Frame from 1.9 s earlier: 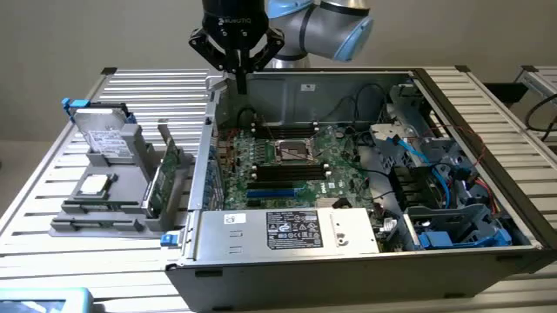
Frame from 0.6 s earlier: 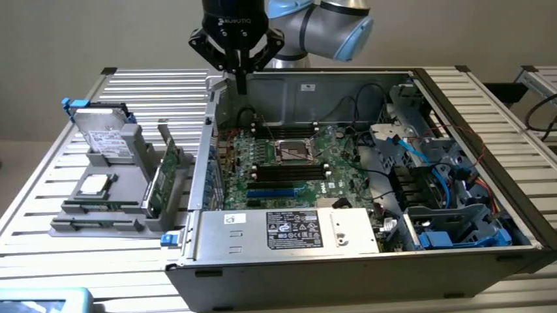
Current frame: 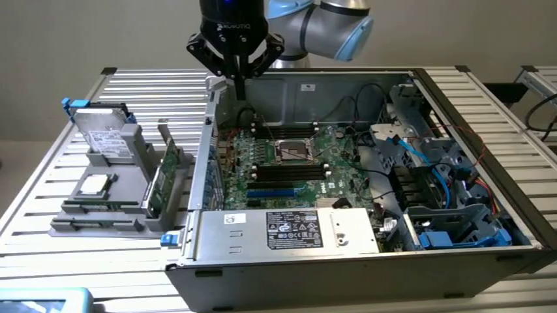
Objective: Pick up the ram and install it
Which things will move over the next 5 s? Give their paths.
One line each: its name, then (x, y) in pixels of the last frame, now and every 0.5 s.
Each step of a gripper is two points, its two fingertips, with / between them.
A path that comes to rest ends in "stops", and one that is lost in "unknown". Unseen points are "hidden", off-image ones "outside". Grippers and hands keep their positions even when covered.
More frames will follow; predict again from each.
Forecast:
gripper: (242, 97)/(241, 97) (234, 100)/(234, 100) (221, 102)/(220, 102) (207, 104)/(207, 104) (192, 107)/(192, 107) (177, 113)/(177, 113) (164, 120)/(164, 120) (154, 128)/(154, 128) (145, 137)/(144, 137) (134, 143)/(134, 143) (123, 145)/(122, 145)

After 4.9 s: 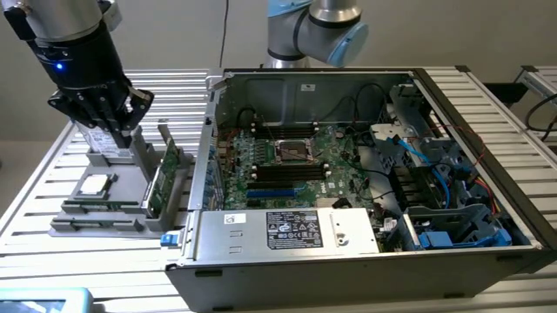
gripper: (125, 145)/(125, 145) (108, 147)/(108, 147) (96, 149)/(96, 149) (87, 153)/(87, 153) (82, 161)/(82, 161) (82, 165)/(82, 165) stops

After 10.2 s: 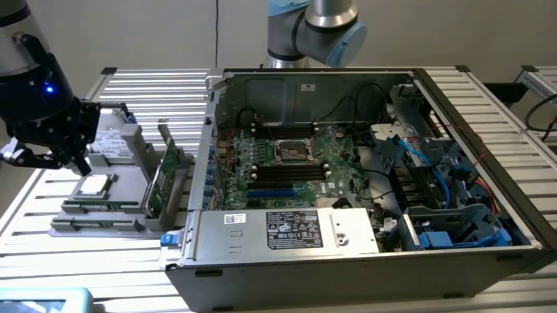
gripper: (83, 173)/(82, 174) (83, 173)/(83, 174) (83, 174)/(83, 174) (83, 174)/(83, 174) (83, 174)/(83, 174) (83, 174)/(83, 175) (86, 169)/(80, 180) (83, 173)/(77, 184) (86, 177)/(79, 187) (85, 180)/(79, 191) (83, 185)/(77, 196)

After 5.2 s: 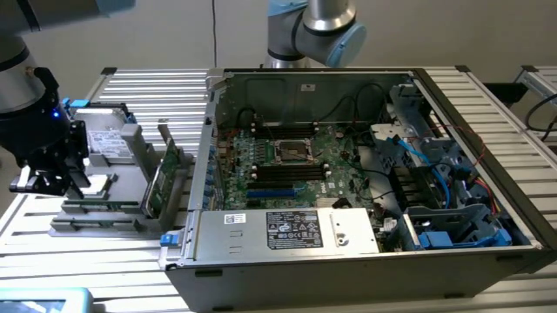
gripper: (83, 189)/(77, 200) (86, 193)/(80, 204) (90, 198)/(84, 209) (92, 202)/(87, 213) (94, 205)/(89, 216) (97, 208)/(92, 219) (98, 212)/(94, 223) (100, 215)/(96, 226) (102, 217)/(98, 228) stops

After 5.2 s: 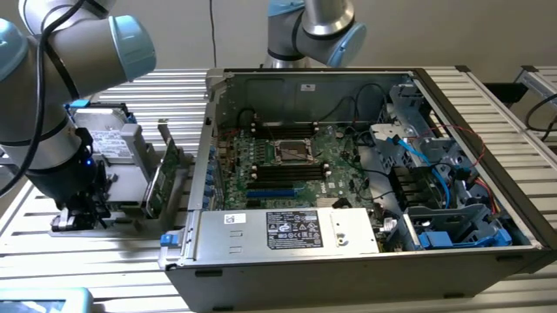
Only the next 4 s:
green RAM stick: (97, 223) (96, 224) (92, 220) (87, 213) (80, 205) (74, 198) (73, 189) (74, 180) (81, 168)
gripper: (104, 219)/(100, 230) (103, 223)/(101, 227) (99, 219)/(98, 221) (93, 212)/(92, 214) (86, 204)/(86, 206) (80, 196)/(79, 198) (81, 187)/(80, 189) (85, 177)/(85, 179) (93, 167)/(92, 169)

